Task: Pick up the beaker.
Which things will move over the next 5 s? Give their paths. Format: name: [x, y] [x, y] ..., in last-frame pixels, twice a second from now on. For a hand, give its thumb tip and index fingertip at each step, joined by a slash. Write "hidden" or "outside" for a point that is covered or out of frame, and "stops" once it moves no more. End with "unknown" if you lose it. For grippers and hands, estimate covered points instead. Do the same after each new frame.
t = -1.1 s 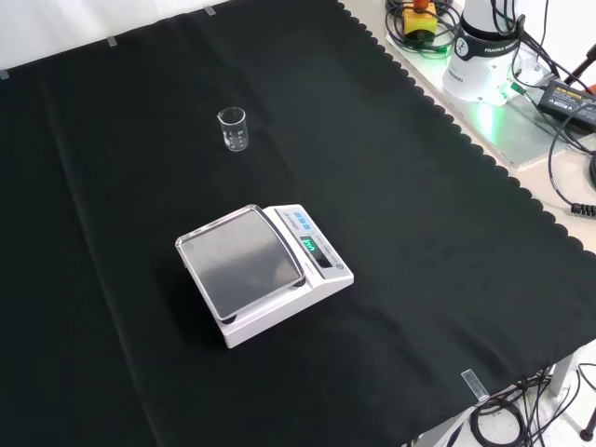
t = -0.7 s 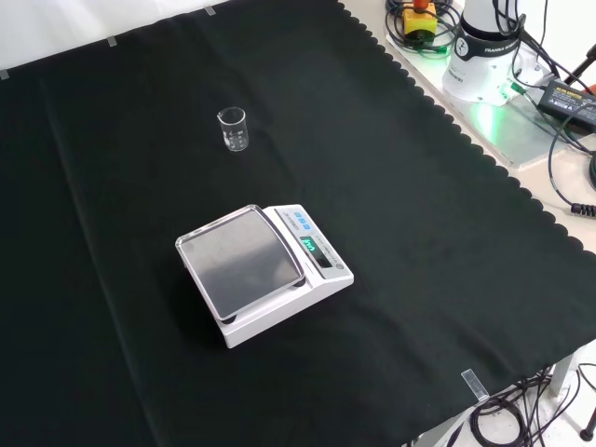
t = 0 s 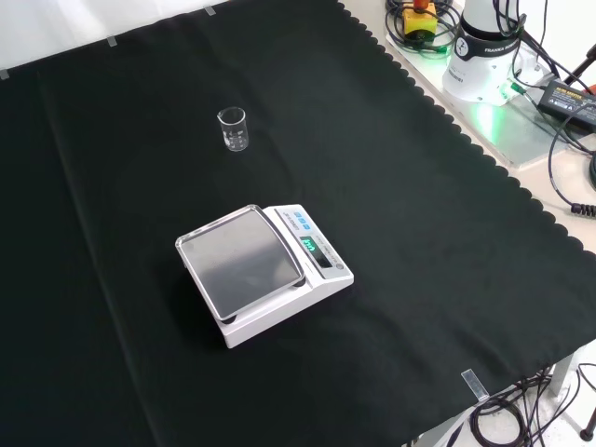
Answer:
white and black robot hand: outside outside [279, 36]/[202, 18] [265, 53]/[187, 35] [246, 72]/[174, 53] [231, 87]/[166, 67] [227, 113]/[167, 97] [233, 122]/[174, 109] [243, 128]/[186, 114] [248, 135]/[191, 119] [249, 139]/[196, 124]

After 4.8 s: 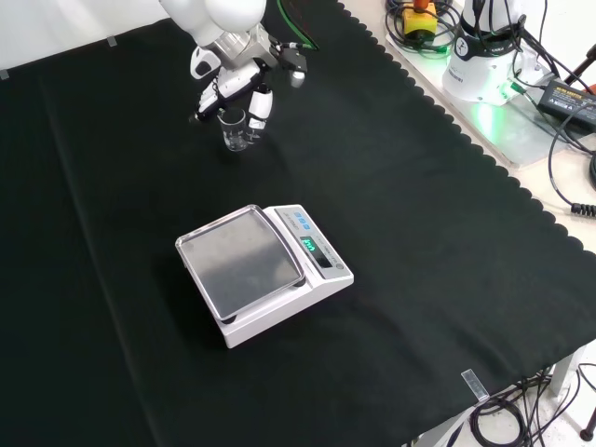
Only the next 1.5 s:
white and black robot hand: [250, 140]/[194, 122] [247, 137]/[200, 127] [246, 135]/[207, 129] [244, 122]/[204, 115]

